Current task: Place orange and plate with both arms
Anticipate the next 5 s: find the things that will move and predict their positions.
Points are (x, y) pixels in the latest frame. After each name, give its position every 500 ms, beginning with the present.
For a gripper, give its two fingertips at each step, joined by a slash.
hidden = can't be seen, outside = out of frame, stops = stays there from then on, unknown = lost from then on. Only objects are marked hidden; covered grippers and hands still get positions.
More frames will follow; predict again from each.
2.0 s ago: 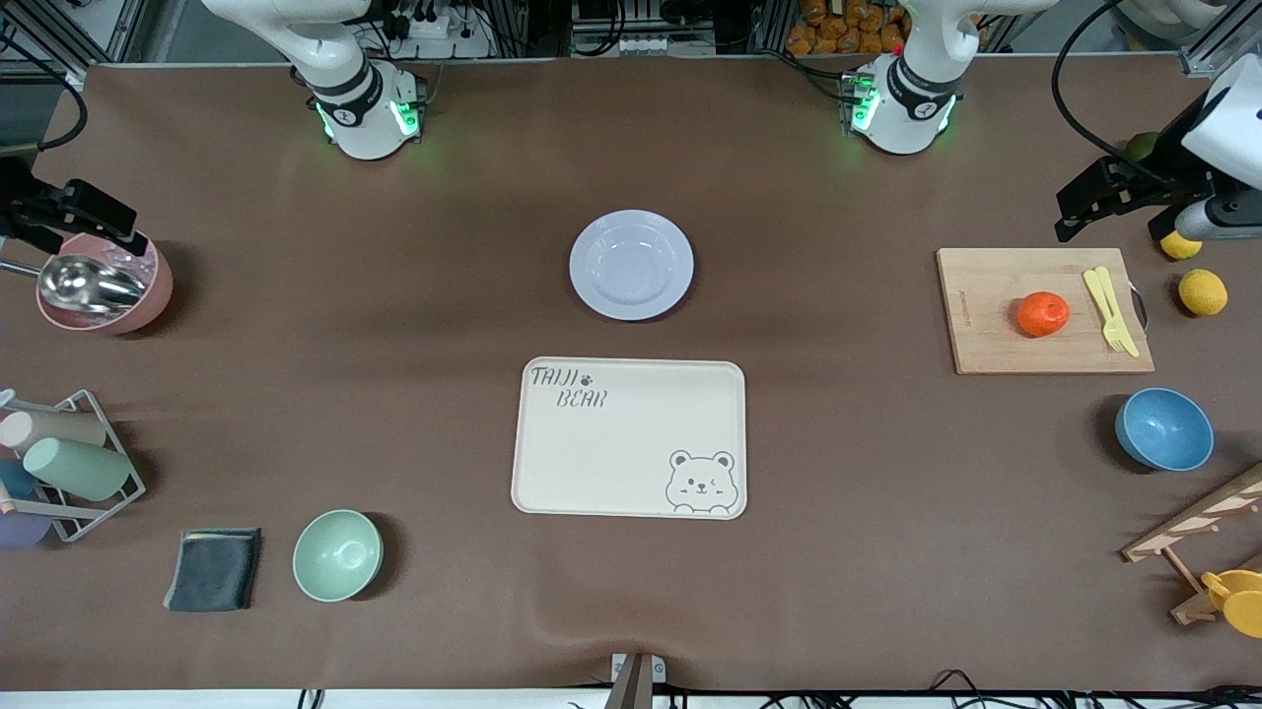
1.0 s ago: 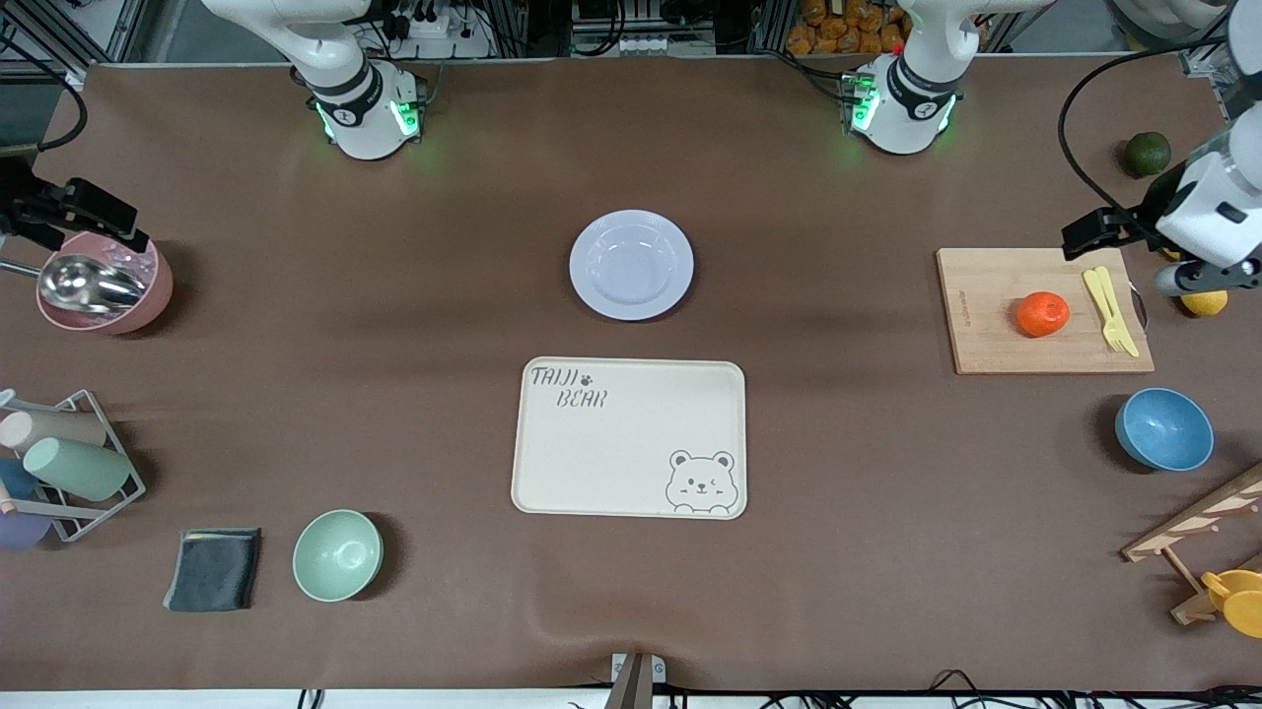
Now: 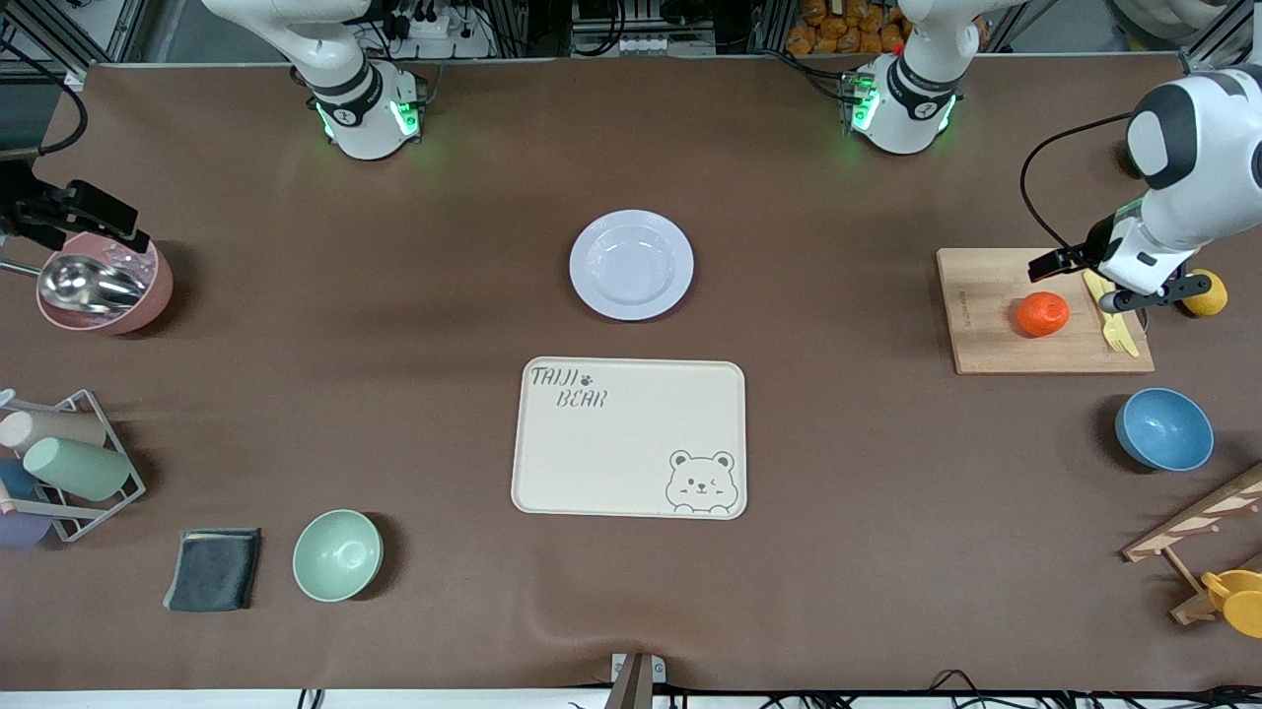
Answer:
orange: (1041, 313) (1041, 313) (1041, 313) (1041, 313) (1041, 313) (1041, 324) (1009, 360) hidden hidden hidden hidden
robot's left gripper: (1035, 277)/(1089, 265) (1037, 296)/(1088, 287) (1027, 307)/(1076, 299) (1021, 317)/(1069, 307) (1015, 316)/(1060, 308) (1020, 325)/(1056, 319) (991, 357)/(1032, 355) (850, 356)/(893, 346) (700, 311)/(737, 291) (650, 271)/(684, 249) (622, 255)/(652, 232)
robot's right gripper: (67, 244)/(144, 246) (76, 249)/(151, 251) (102, 261)/(176, 261) (126, 272)/(198, 269) (130, 272)/(202, 269) (147, 280)/(217, 276) (191, 277)/(254, 270) (266, 282)/(318, 273) (348, 350)/(398, 337) (332, 340)/(379, 329) (347, 319)/(390, 310)

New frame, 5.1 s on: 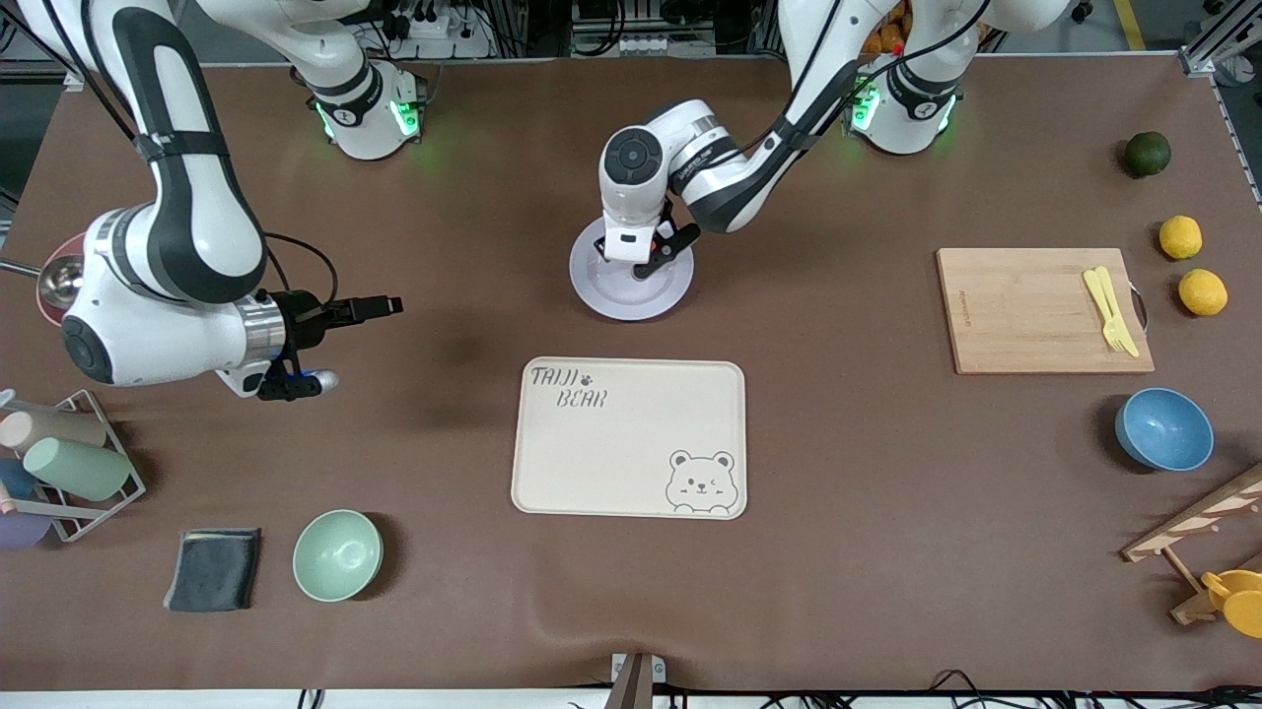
robot's left gripper: (618, 252)/(647, 230) (614, 268)/(643, 247) (611, 274)/(639, 253) (596, 277)/(632, 248) (616, 316)/(653, 283) (762, 450)/(803, 412) (1045, 498)/(1093, 466) (1090, 388)/(1160, 364) (1087, 343)/(1165, 321) (1107, 282)/(1184, 261) (1120, 254)/(1196, 231)
robot's right gripper: (356, 312)/(398, 304) (385, 294)/(423, 289) (422, 281)/(457, 274) (436, 273)/(468, 267) (469, 265)/(502, 258) (524, 251)/(557, 246) (543, 252)/(572, 246) (554, 253)/(581, 249) (579, 239)/(606, 234) (591, 240)/(602, 238) (601, 234)/(603, 233)

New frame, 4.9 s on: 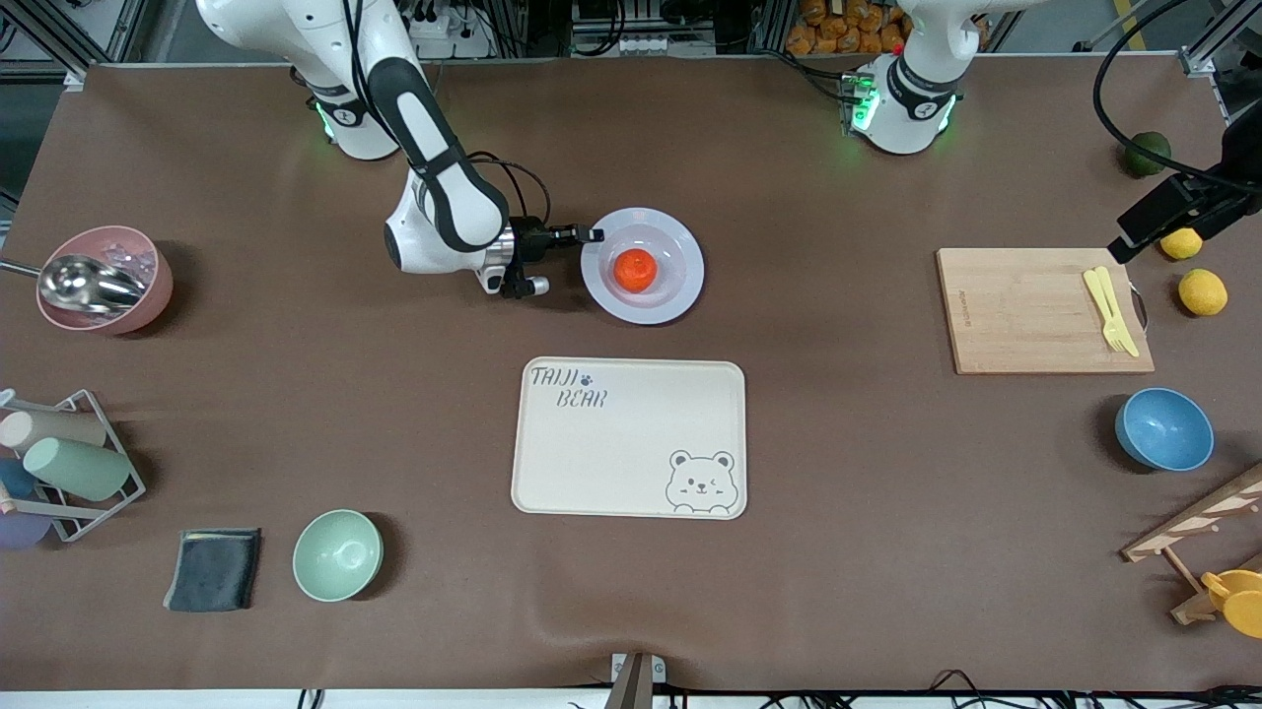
orange: (633, 270) (644, 280) (645, 302) (638, 340) (641, 394) (644, 436) (649, 437) stops
pale lavender plate: (643, 266) (640, 269) (627, 286) (621, 324) (624, 377) (628, 419) (632, 424) stops
robot's left gripper: (1118, 257)/(1194, 234) (1114, 244)/(1189, 221) (1060, 254)/(1137, 236) (1070, 259)/(1149, 240) (1064, 259)/(1144, 241) (1060, 262)/(1140, 243) (1058, 263)/(1137, 244) (1062, 266)/(1141, 246) (1056, 271)/(1135, 253) (1050, 272)/(1129, 254) (1042, 271)/(1121, 254)
robot's right gripper: (600, 235)/(602, 234) (602, 234)/(603, 233) (587, 245)/(588, 244) (570, 280)/(571, 280) (575, 334)/(576, 334) (588, 377)/(589, 376) (591, 383)/(591, 382) (596, 390)/(597, 390) (594, 395)/(599, 389) (570, 405)/(578, 393) (545, 397)/(557, 387)

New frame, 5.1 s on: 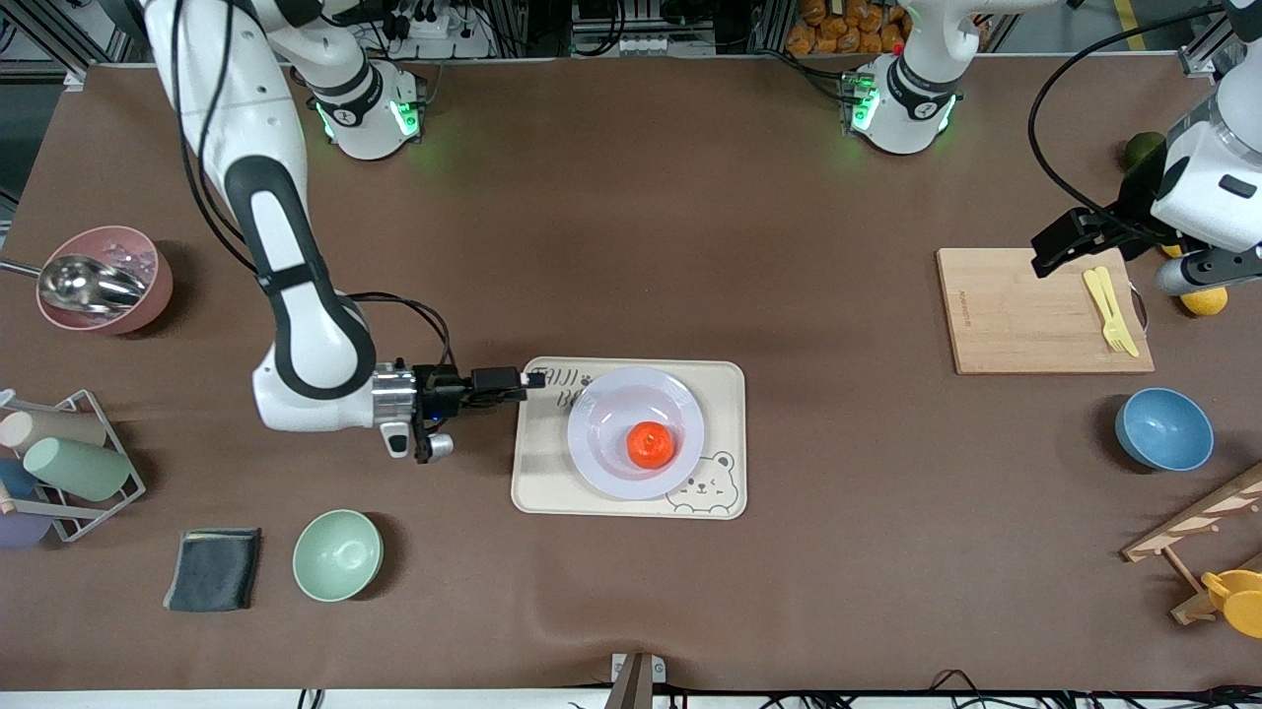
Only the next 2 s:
robot's left gripper: (1040, 271)/(1119, 254) (1037, 271)/(1116, 255) (1035, 271)/(1114, 255) (1018, 278)/(1097, 263) (998, 280)/(1076, 268)
robot's right gripper: (530, 393)/(546, 381) (433, 378)/(465, 361) (217, 341)/(270, 325) (88, 266)/(154, 265) (87, 241)/(165, 249)

